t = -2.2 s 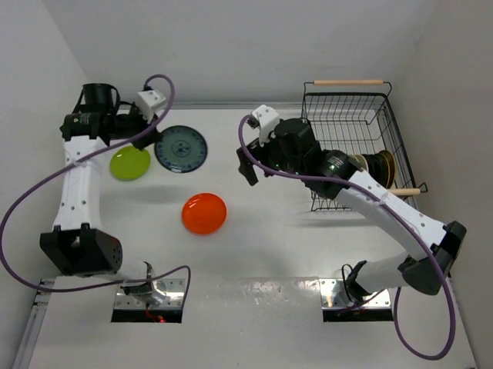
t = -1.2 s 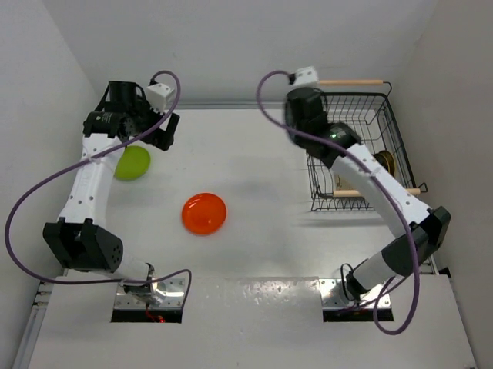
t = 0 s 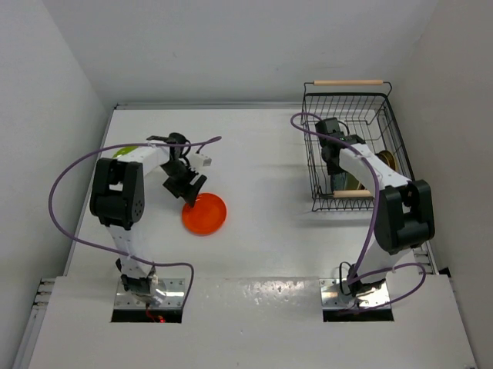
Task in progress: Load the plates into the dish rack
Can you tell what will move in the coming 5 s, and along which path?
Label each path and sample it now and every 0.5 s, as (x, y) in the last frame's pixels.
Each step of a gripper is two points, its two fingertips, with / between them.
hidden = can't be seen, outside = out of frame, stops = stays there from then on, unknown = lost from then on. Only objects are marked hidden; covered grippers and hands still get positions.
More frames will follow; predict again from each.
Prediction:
orange plate: (204, 214) (209, 209) (224, 192) (271, 159) (333, 128) (337, 160) (336, 168) (335, 158) (332, 169) (331, 174) (334, 174)
robot's left gripper: (180, 197)/(193, 205) (191, 209)/(191, 209) (212, 172)/(212, 172) (200, 151)/(210, 164) (95, 149)/(122, 147) (84, 178)/(109, 173) (88, 180)/(112, 175) stops
robot's right gripper: (342, 171)/(352, 169) (334, 147)/(363, 144) (248, 176)/(270, 165) (244, 166)/(245, 166) (342, 124)/(344, 124) (342, 165)/(343, 165) (341, 174)/(342, 174) (343, 153)/(344, 153) (338, 173)/(340, 173) (333, 178)/(345, 177) (331, 166)/(351, 164)

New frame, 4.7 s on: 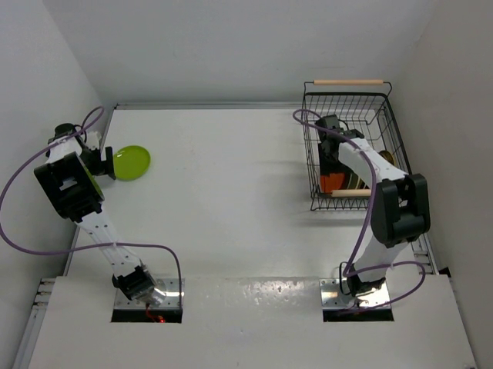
lime green plate: (130, 163) (130, 163) (133, 160) (135, 158) (143, 158) (174, 153) (222, 144) (236, 157) (275, 135) (323, 140) (332, 161)
robot's left gripper: (90, 181)/(114, 178) (92, 182)/(115, 178) (95, 178)/(117, 174) (105, 174)/(123, 170) (121, 160)/(135, 159) (144, 160)/(144, 160) (208, 126)/(208, 126) (223, 139)/(223, 139) (200, 120)/(217, 139) (145, 128)/(172, 136) (142, 130)/(168, 138)
robot's right gripper: (333, 174)/(347, 173) (333, 159)/(354, 157) (333, 157)/(354, 155) (331, 153)/(352, 149) (330, 153)/(352, 149) (312, 153)/(337, 148) (270, 156)/(295, 149) (257, 162)/(270, 158) (277, 148)/(277, 148) (356, 137)/(356, 137) (342, 166)/(342, 166)

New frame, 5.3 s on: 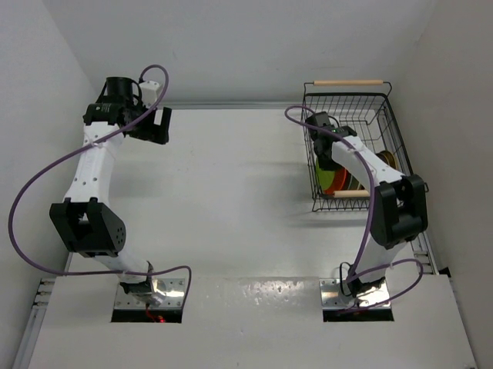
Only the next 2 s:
robot's left gripper: (141, 132)/(167, 139) (141, 132)/(167, 139) (142, 132)/(168, 139) (138, 151)/(165, 158) (126, 192)/(153, 200)
robot's right gripper: (337, 168)/(337, 168) (334, 170)/(340, 170) (325, 149)/(355, 150) (319, 206)/(344, 211) (308, 241)/(330, 248)

